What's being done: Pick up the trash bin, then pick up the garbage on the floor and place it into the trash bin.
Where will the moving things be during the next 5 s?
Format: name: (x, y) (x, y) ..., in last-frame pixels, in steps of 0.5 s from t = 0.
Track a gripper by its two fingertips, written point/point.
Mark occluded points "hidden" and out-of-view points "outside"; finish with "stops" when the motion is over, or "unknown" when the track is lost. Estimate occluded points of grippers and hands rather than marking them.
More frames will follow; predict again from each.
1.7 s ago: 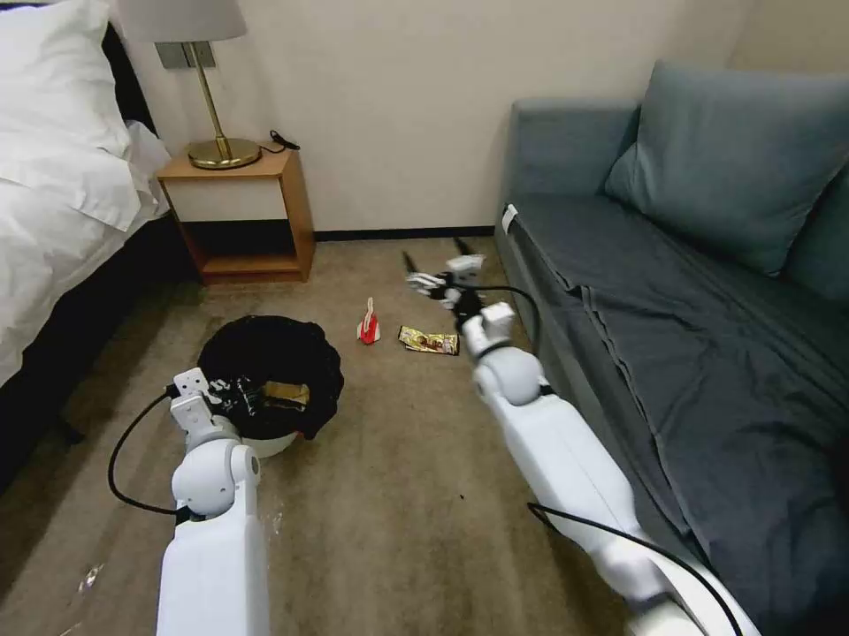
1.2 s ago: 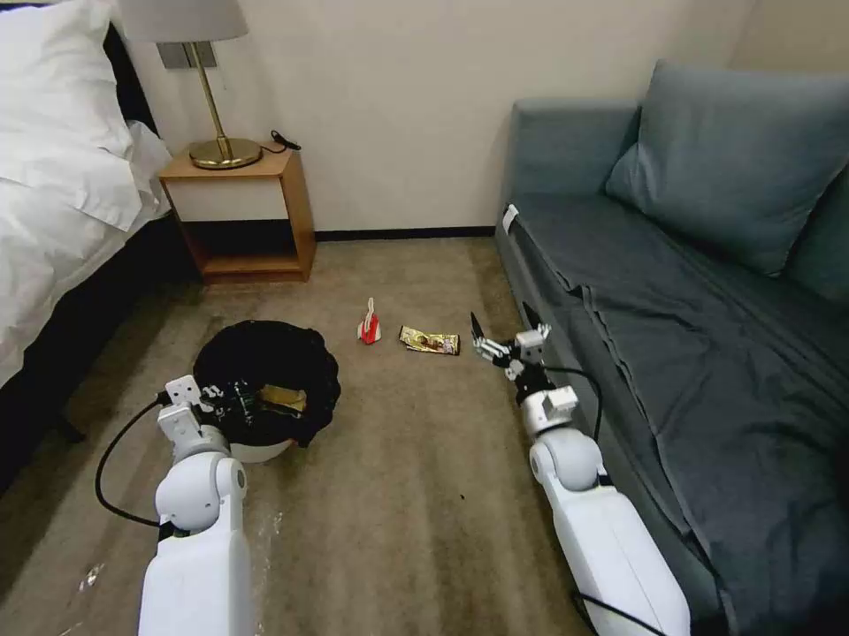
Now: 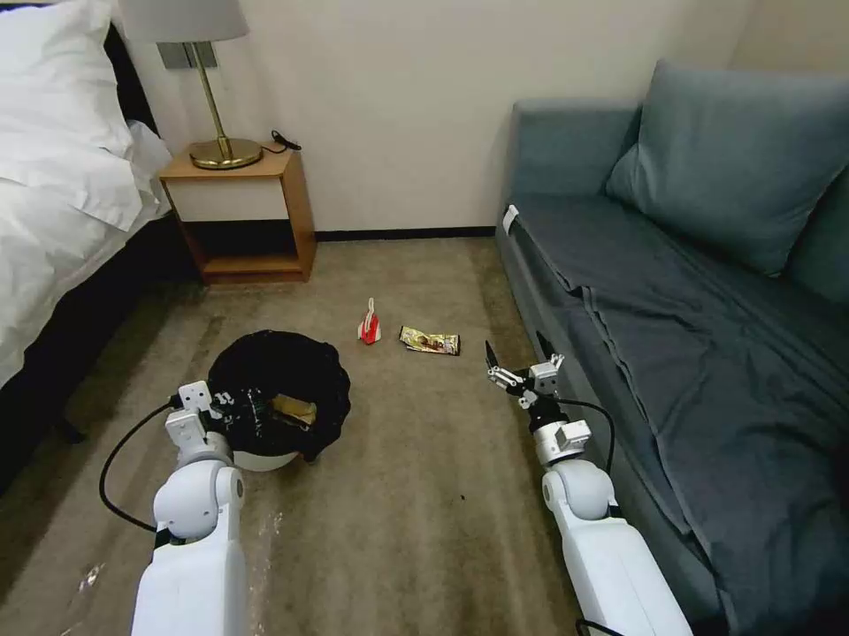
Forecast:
gold snack wrapper: (428, 342) (428, 342) (430, 348) (431, 356) (431, 378) (432, 402) (434, 428) (436, 466) (438, 485) stops
red and white package: (369, 325) (369, 325) (369, 330) (369, 338) (365, 359) (362, 381) (360, 405) (356, 438) (356, 454) stops
robot's left gripper: (213, 388)/(216, 387) (210, 389)/(213, 388) (203, 389)/(206, 388) stops
robot's right gripper: (537, 335)/(487, 345) (536, 337)/(488, 347) (534, 338)/(485, 349) (532, 339)/(484, 351) (529, 341)/(481, 354) (523, 340)/(476, 354) (522, 343)/(475, 356) (521, 345)/(474, 359) (515, 345)/(468, 363) (448, 354)/(418, 390) (420, 407)/(405, 448)

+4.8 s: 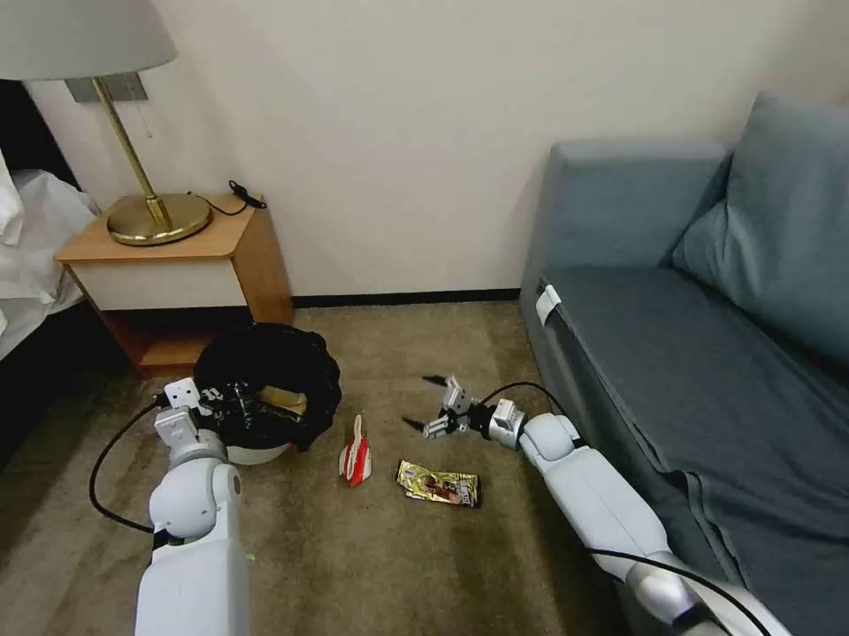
gold snack wrapper: (438, 485) (438, 485) (438, 485) (438, 485) (438, 485) (436, 485) (434, 485) (433, 483) (433, 480) (433, 478) (420, 438)
robot's left gripper: (200, 385)/(202, 383) (196, 392)/(199, 391) (189, 396)/(192, 395) (190, 397)/(193, 396) (190, 397)/(193, 396) (190, 398)/(193, 397) (189, 398)/(191, 397) (192, 398)/(195, 397) stops
robot's right gripper: (425, 380)/(405, 420) (422, 422)/(409, 462) (426, 442)/(412, 481) (441, 452)/(428, 490) (445, 459)/(431, 497) (450, 471)/(435, 507) (448, 477)/(436, 507) (445, 481)/(437, 499) (443, 484)/(441, 488) (441, 483)/(440, 483) (427, 453)/(427, 453)

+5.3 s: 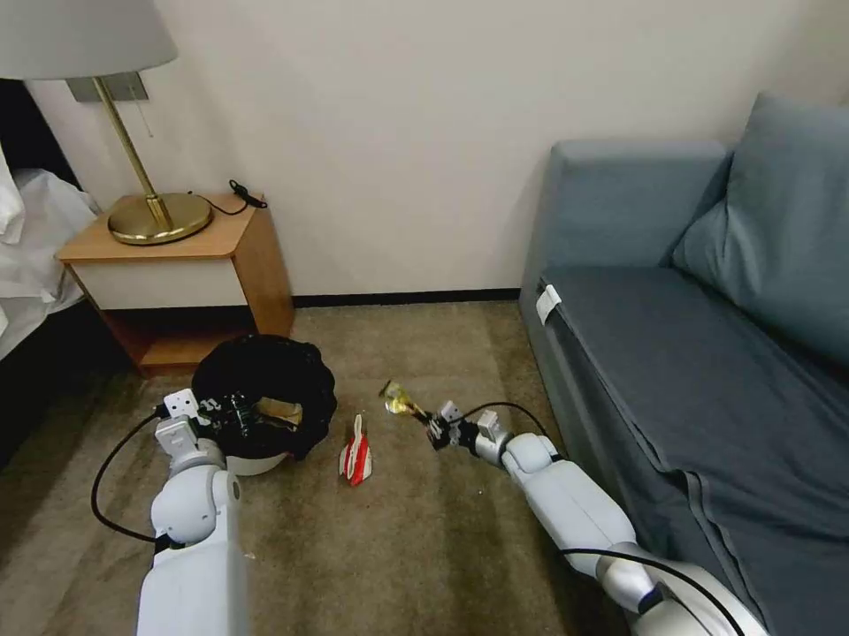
white trash bin with black liner: (263, 401) (271, 397) (275, 394) (280, 390) (282, 388) (281, 387) (280, 386) (275, 384) (263, 380) stops
gold snack wrapper: (410, 408) (371, 337) (338, 337) (304, 338) (286, 344) (291, 360) (294, 366) (292, 368) (283, 363) (281, 362) (256, 382)
brown wrapper: (279, 412) (287, 407) (290, 404) (294, 401) (295, 398) (293, 397) (291, 397) (286, 395) (277, 390) stops
robot's left gripper: (197, 396)/(200, 395) (207, 391)/(209, 389) (214, 385)/(216, 384) (217, 381)/(220, 380) (219, 379)/(222, 378) (218, 379)/(220, 378) (218, 378)/(220, 377) (207, 378)/(210, 377) (196, 374)/(199, 373) stops
robot's right gripper: (416, 416)/(416, 417) (379, 346)/(379, 346) (312, 304)/(312, 304) (293, 330)/(293, 330) (296, 350)/(295, 350) (302, 340)/(281, 361) (316, 316)/(278, 351) (371, 255)/(327, 278) (408, 313)/(367, 326) (403, 384)/(364, 396) (385, 416)/(349, 433)

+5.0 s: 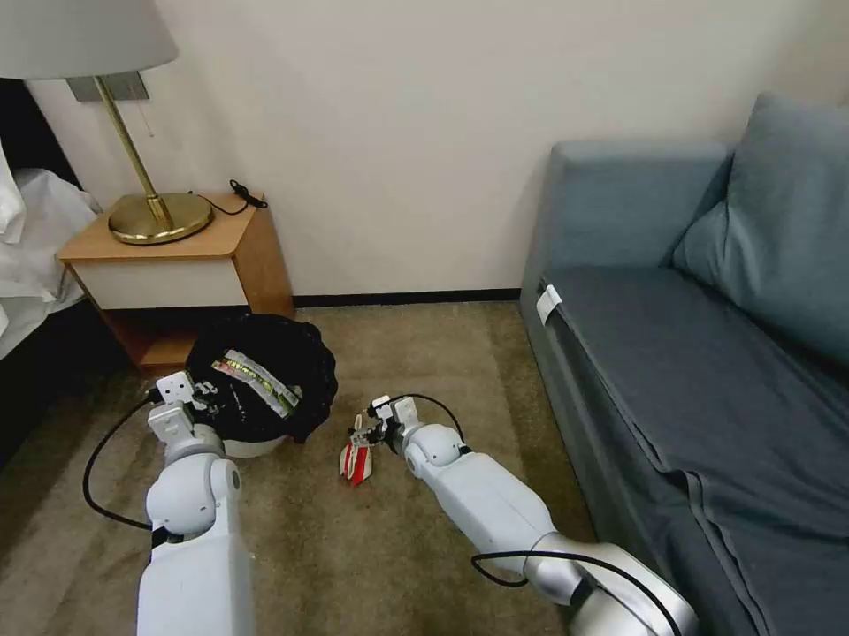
red and white package: (356, 454) (356, 454) (356, 454) (356, 454) (352, 455) (342, 455) (336, 455) (348, 438) (370, 382) (359, 315) (320, 299)
robot's right gripper: (385, 416)/(349, 433) (381, 433)/(345, 453) (374, 438)/(340, 460) (366, 449)/(332, 472) (361, 461)/(336, 479) (355, 468)/(348, 473) (353, 468)/(353, 469) (360, 462)/(359, 462) (389, 399)/(388, 399) (382, 330)/(382, 330) (296, 301)/(296, 301)

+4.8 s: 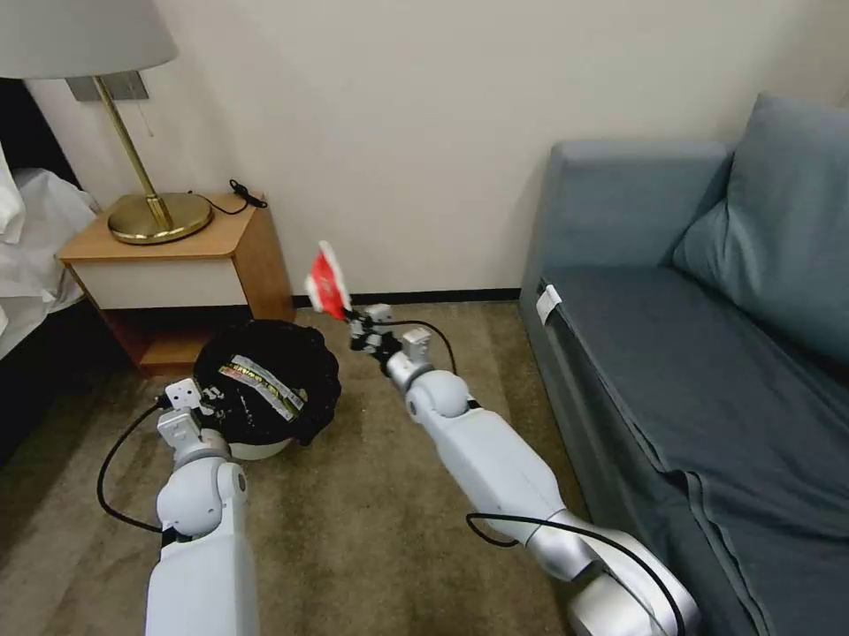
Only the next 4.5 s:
white trash bin with black liner: (267, 387) (268, 386) (269, 386) (271, 386) (267, 387) (247, 392) (238, 397) (241, 401) stops
gold snack wrapper: (261, 386) (263, 391) (264, 397) (265, 403) (265, 409) (249, 411) hidden hidden hidden hidden
red and white package: (328, 284) (309, 322) (291, 360) (272, 397) (259, 410) (237, 416) hidden hidden hidden hidden
brown wrapper: (283, 395) (284, 395) (285, 396) (287, 396) (285, 396) (270, 397) (261, 399) (261, 401) hidden hidden
robot's left gripper: (201, 383)/(203, 382) (203, 381)/(206, 380) (207, 380)/(209, 379) (206, 380)/(209, 379) (203, 385)/(206, 384) (192, 386)/(194, 385) (181, 413)/(183, 411) (185, 418)/(188, 413) (138, 404)/(168, 377) (185, 365)/(244, 356)
robot's right gripper: (340, 309)/(340, 309) (253, 327)/(253, 328) (278, 366)/(278, 366) (289, 362)/(272, 373) (330, 279)/(283, 296) (458, 273)/(411, 279) (483, 333)/(439, 335) (488, 342)/(444, 344) (492, 336)/(448, 339) (542, 337)/(493, 339)

